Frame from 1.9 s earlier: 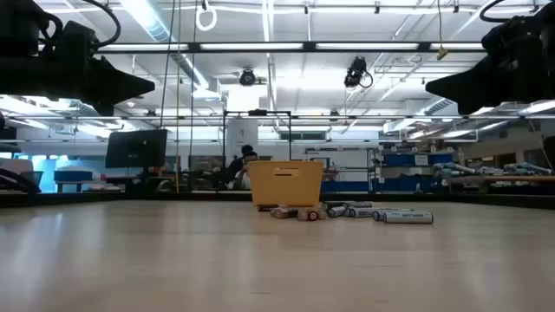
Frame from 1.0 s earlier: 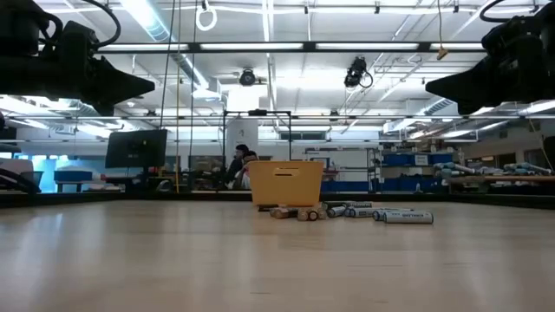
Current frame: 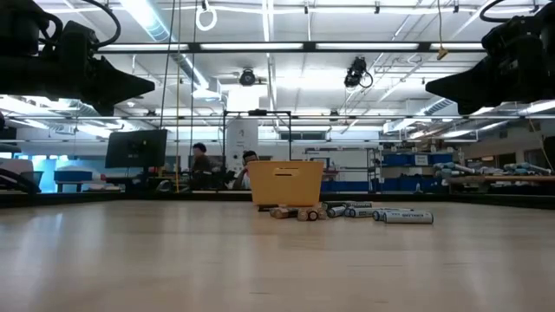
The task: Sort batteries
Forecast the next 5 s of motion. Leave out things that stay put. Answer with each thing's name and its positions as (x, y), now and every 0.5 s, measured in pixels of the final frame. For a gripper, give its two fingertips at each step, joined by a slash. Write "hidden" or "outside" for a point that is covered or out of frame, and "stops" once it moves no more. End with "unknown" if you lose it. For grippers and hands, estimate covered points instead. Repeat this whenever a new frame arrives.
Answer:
robot's left gripper: (154, 88)/(154, 87) (154, 87)/(154, 87) (154, 76)/(154, 76) (154, 83)/(154, 82) (155, 102)/(155, 102) (159, 119)/(159, 119) (161, 117)/(161, 117) stops
robot's right gripper: (426, 88)/(425, 89) (426, 88)/(425, 89) (423, 85)/(422, 86) (423, 72)/(423, 73) (430, 36)/(430, 37) (388, 70)/(387, 73) (359, 110)/(358, 119) (372, 170)/(365, 176) (367, 168)/(365, 170) (351, 148)/(350, 149) (369, 165)/(368, 165)

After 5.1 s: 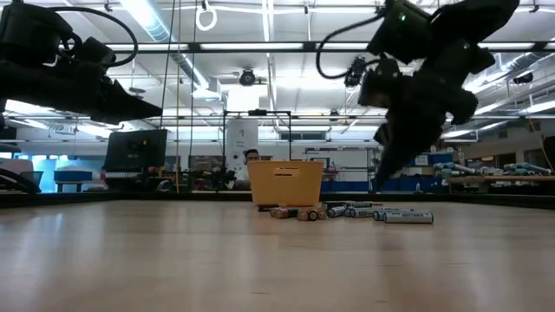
black and copper battery: (368, 205) (368, 205) (368, 205) (367, 205) (355, 192) (329, 158) (286, 108) (277, 147) hidden hidden hidden
robot's right gripper: (378, 179)/(377, 180) (380, 206)/(377, 206) (375, 195)/(372, 196) (378, 217)/(374, 215) (376, 212)/(375, 212) (354, 169)/(352, 169) (290, 102)/(290, 103) (286, 149)/(286, 148) (290, 178)/(291, 178) (291, 179)/(292, 178) (292, 148)/(292, 147)

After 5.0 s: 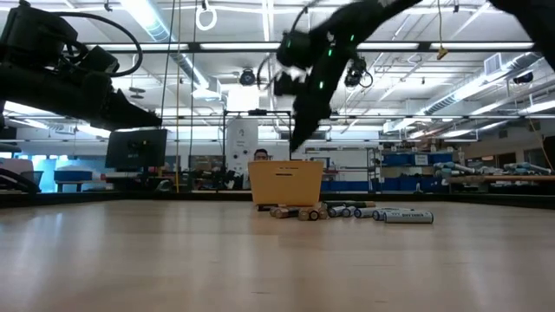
silver and blue battery: (371, 212) (371, 212) (371, 212) (371, 212) (371, 212) (370, 212) (374, 204) (408, 160) (441, 116) (468, 81) hidden
robot's right gripper: (292, 148)/(292, 147) (310, 123)/(310, 123) (317, 128)/(317, 128) (358, 172)/(353, 172) (367, 169)/(358, 170) (365, 202)/(355, 201) (373, 218)/(365, 216) (355, 199)/(352, 199) (360, 148)/(358, 148) (532, 69)/(527, 73) outside

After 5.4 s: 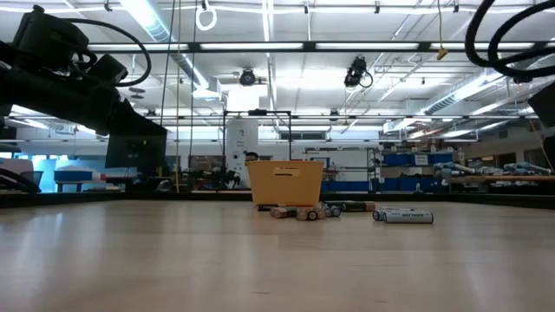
silver and blue battery: (395, 212) (395, 212) (395, 212) (395, 212) (397, 194) (399, 175) (400, 160) hidden hidden hidden hidden
robot's right gripper: outside outside (465, 101)/(463, 106) (402, 187)/(410, 188) (395, 213)/(402, 211) (396, 213)/(397, 212) (415, 136)/(415, 137) outside outside outside outside

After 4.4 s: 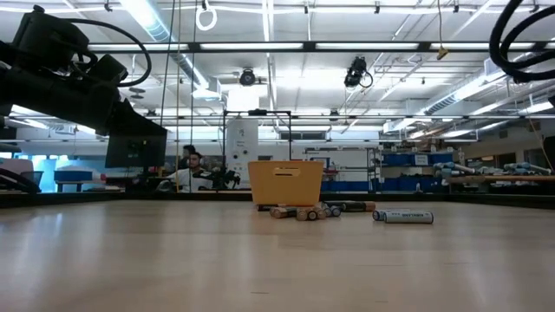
silver and blue battery: (392, 215) (392, 215) (392, 215) (392, 215) (390, 215) (387, 215) (378, 216) (366, 217) (340, 221) (281, 232) (201, 248)
robot's left gripper: (166, 133)/(166, 133) (166, 133)/(166, 133) (166, 133)/(166, 133) (166, 132)/(166, 132) (166, 132)/(166, 132) (166, 132)/(166, 132) (166, 133)/(166, 133) (166, 132)/(166, 132) (166, 132)/(166, 132) (165, 130)/(165, 130) (126, 102)/(124, 101)
robot's right gripper: outside outside outside (444, 130)/(435, 138) (407, 208)/(395, 207) (404, 199)/(390, 198) (403, 212)/(387, 210) (398, 221)/(390, 220) (395, 220)/(394, 220) (388, 193)/(381, 197) (397, 191)/(391, 194)

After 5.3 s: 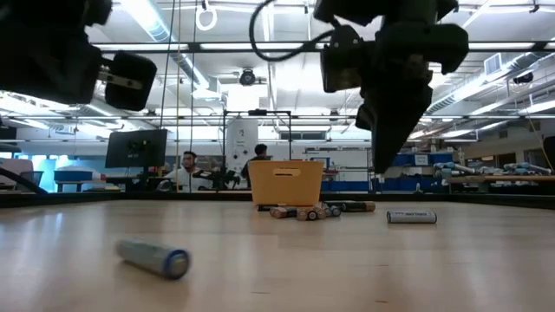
silver and blue battery: (154, 258) hidden hidden hidden hidden (65, 269) (136, 254) (170, 250) (219, 254) (279, 263) (339, 271)
robot's left gripper: (62, 98)/(58, 97) outside outside outside outside (83, 160)/outside (175, 245)/(111, 260) (162, 252)/(141, 258) (188, 226)/(179, 228) (226, 2)/(224, 1) outside
robot's right gripper: (380, 169)/(380, 170) (366, 166)/(366, 166) (365, 167)/(365, 167) (366, 163)/(366, 163) (374, 154)/(374, 154) (344, 128)/(344, 129) (340, 126)/(340, 127) (337, 124)/(337, 125) (326, 110)/(326, 110) outside outside

